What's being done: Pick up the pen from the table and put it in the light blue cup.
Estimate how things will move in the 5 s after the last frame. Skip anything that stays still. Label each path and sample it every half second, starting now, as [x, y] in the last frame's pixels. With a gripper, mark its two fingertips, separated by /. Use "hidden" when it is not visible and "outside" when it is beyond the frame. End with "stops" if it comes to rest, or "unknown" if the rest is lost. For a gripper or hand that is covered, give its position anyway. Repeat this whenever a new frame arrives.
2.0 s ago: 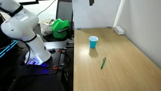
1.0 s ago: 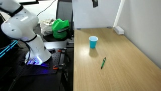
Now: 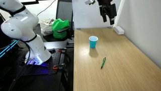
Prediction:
gripper: [113, 24]/[106, 22] [119, 33]/[109, 30] [116, 40]/[105, 37] [116, 47]/[104, 44] [115, 50]/[104, 47] [115, 51]/[104, 47] [112, 54]/[102, 51] [110, 59]/[101, 55] [109, 63]/[100, 59] [110, 65]/[101, 60] [111, 63]/[102, 60]

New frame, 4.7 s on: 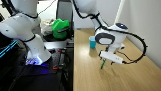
green pen: [103, 63] [103, 63] [103, 63] [104, 63] [106, 62] [108, 58] [111, 54] [112, 51] [112, 49] [110, 46] [107, 44]
gripper: [111, 64]/[101, 60] [110, 63]/[102, 60] [109, 63]/[101, 60] [107, 62]/[104, 61] [107, 61]/[105, 61] [109, 57]/[108, 57] [112, 53]/[110, 53] [113, 49]/[111, 50] [112, 47]/[111, 47] [109, 45]/[108, 46] [107, 42]/[106, 43]

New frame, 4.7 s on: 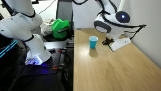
green pen: [109, 46] [106, 43] [104, 40] [101, 38] [98, 36] [96, 34] [94, 32] [93, 31] stops
gripper: [108, 44]/[107, 45] [107, 40]/[106, 41] [104, 37]/[102, 38] [100, 36]/[99, 37] [98, 34]/[96, 35] [95, 32]/[94, 32] [93, 30]/[92, 30] stops

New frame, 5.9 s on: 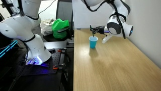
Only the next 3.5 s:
green pen: [92, 31] [92, 33] [92, 34] [93, 34] [93, 35] [93, 38] [92, 41] [92, 42]
gripper: [92, 30]/[91, 30] [92, 31]/[91, 32] [92, 32]/[91, 33] [92, 32]/[91, 33] [93, 33]/[92, 33] [95, 33]/[92, 34] [96, 32]/[92, 34] [97, 29]/[92, 31]

